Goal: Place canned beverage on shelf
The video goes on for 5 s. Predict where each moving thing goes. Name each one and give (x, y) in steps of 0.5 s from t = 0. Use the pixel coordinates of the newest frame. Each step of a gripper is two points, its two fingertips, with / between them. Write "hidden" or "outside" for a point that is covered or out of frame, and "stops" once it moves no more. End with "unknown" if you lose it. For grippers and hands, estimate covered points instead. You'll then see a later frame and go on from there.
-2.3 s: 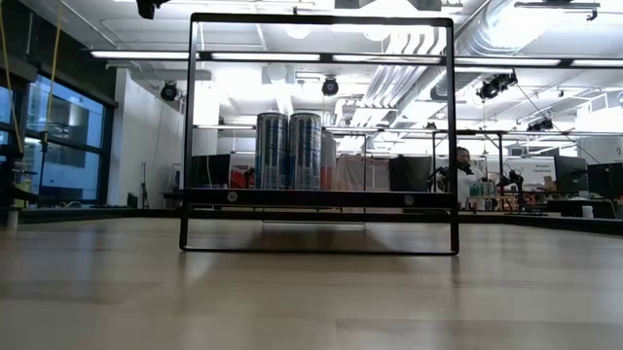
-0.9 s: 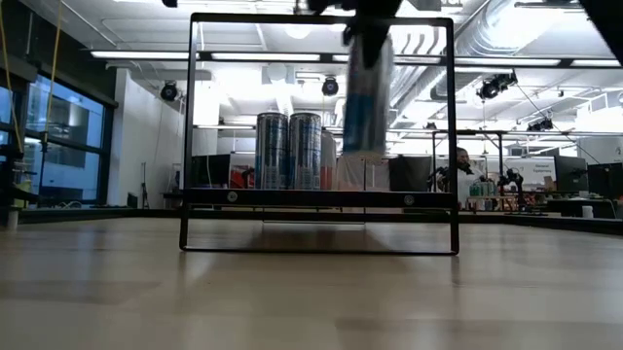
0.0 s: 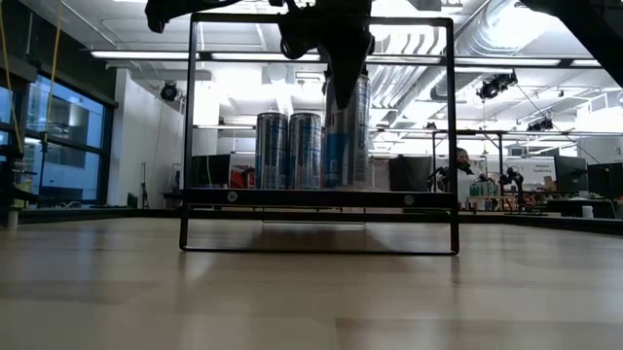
robot's right gripper: (343, 108)/(346, 120) (345, 107)/(345, 120) (345, 72)/(342, 91) (361, 10)/(359, 36) (403, 6)/(398, 27) (432, 31)/(442, 78) (366, 48)/(388, 99) (347, 96)/(348, 98) (347, 98)/(347, 98) (344, 105)/(344, 105) (341, 112)/(341, 112)

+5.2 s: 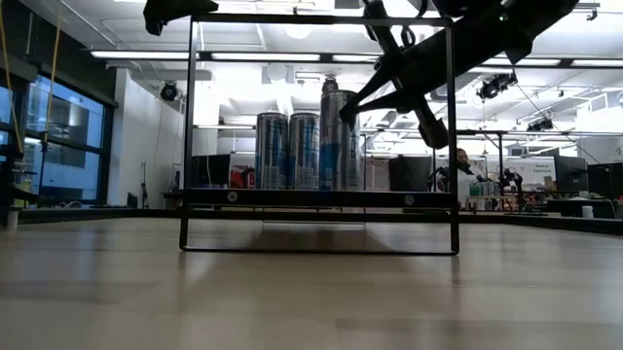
robot's right gripper: (341, 116)/(341, 116) (338, 109)/(338, 109) (324, 144)/(324, 144) (325, 150)/(325, 150) (327, 153)/(327, 153) (315, 145)/(315, 145) (375, 119)/(375, 119) (391, 118)/(391, 118) (354, 145)/(354, 145) (360, 151)/(360, 151) (351, 143)/(351, 143)

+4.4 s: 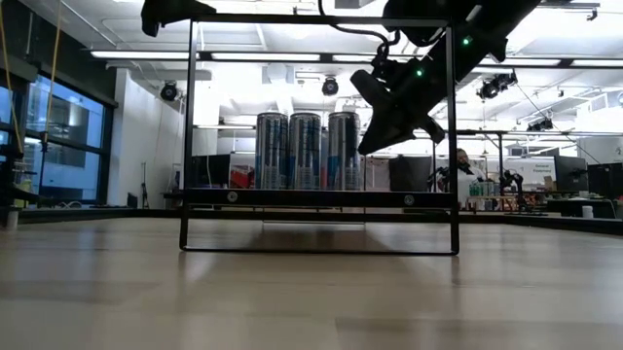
robot's left gripper: (218, 11)/outside (218, 11)/outside (217, 11)/outside outside outside outside outside stops
robot's right gripper: (361, 152)/(361, 152) (352, 144)/(352, 144) (353, 142)/(353, 142) (389, 23)/(389, 23) outside outside outside outside outside outside outside

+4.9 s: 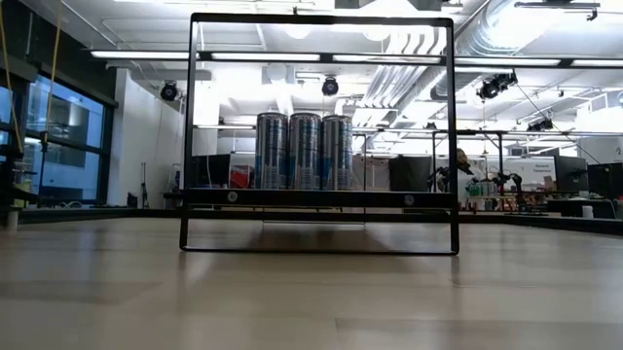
robot's right gripper: outside outside outside outside outside outside outside outside/(499, 10) outside/(485, 21) stops

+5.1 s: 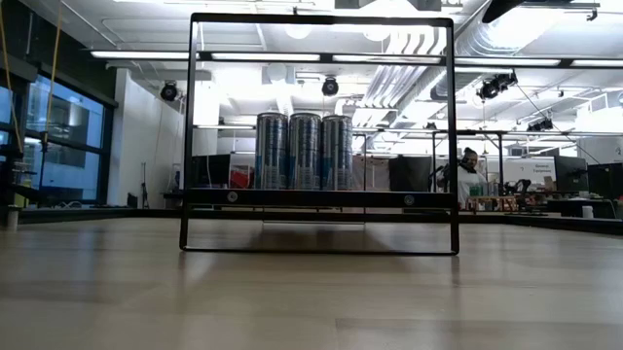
robot's left gripper: outside outside outside outside outside outside outside outside outside (18, 6)/outside outside
robot's right gripper: outside/(485, 22) outside/(485, 22) outside/(485, 22) outside/(483, 23) outside/(483, 23) outside/(480, 24) outside/(480, 24) outside/(480, 24) outside/(477, 22) outside/(463, 13) outside

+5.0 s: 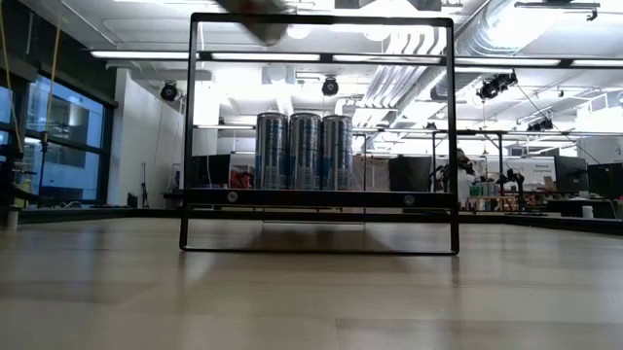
silver and red can: (247, 4) (302, 22) (324, 24) (340, 23) (363, 23) (395, 29) (359, 19) (331, 16) (318, 25) (268, 37) (249, 78)
robot's left gripper: outside (276, 13)/outside (293, 17)/outside (295, 16)/outside (277, 2)/outside (252, 24)/outside outside outside outside (279, 1)/outside (265, 45)/(270, 27)
robot's right gripper: outside outside/(335, 23) (313, 19)/(323, 40) (314, 23)/(322, 38) (341, 24)/(345, 39) (409, 54)/(412, 77) outside/(335, 20) outside/(312, 7) outside/(314, 11) outside/(368, 18) outside/(379, 16)

